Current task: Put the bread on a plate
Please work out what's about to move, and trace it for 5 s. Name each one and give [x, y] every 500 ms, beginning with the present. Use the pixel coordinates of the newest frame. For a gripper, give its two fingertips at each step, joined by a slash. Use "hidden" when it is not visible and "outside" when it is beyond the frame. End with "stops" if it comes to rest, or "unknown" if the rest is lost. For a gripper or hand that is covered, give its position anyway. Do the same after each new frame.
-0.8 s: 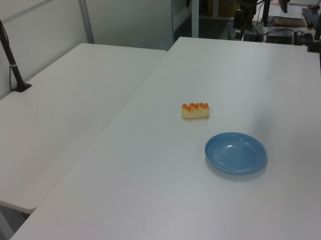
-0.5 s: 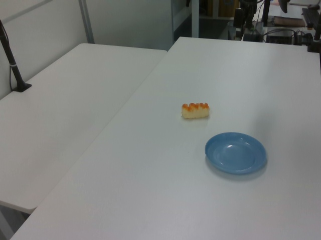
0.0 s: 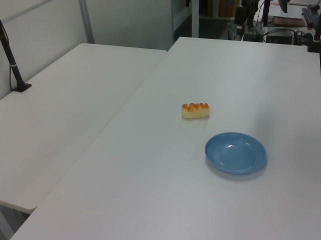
bread loaf with orange top: [196, 110] [196, 110] [196, 110] [196, 110] [196, 110] [196, 110] [195, 111] [197, 106] [204, 100] [217, 119] [234, 146]
gripper: [249, 26]/[240, 35] [250, 25]/[240, 34] [250, 26]/[241, 35] [237, 39]/[231, 49] [208, 73]/[203, 84] [202, 90]/[198, 102] [197, 103]/[194, 115] [195, 105]/[193, 110] [203, 91]/[202, 96] [217, 115]/[216, 121] [232, 136]/[232, 146]

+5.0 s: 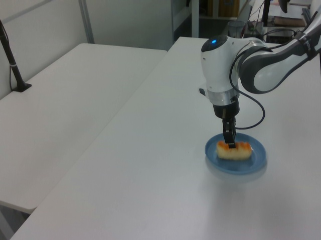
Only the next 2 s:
gripper: [233, 136]/[232, 147] [231, 124]/[228, 141] [225, 66]/[216, 77] [230, 46]/[219, 56] [234, 44]/[224, 53]

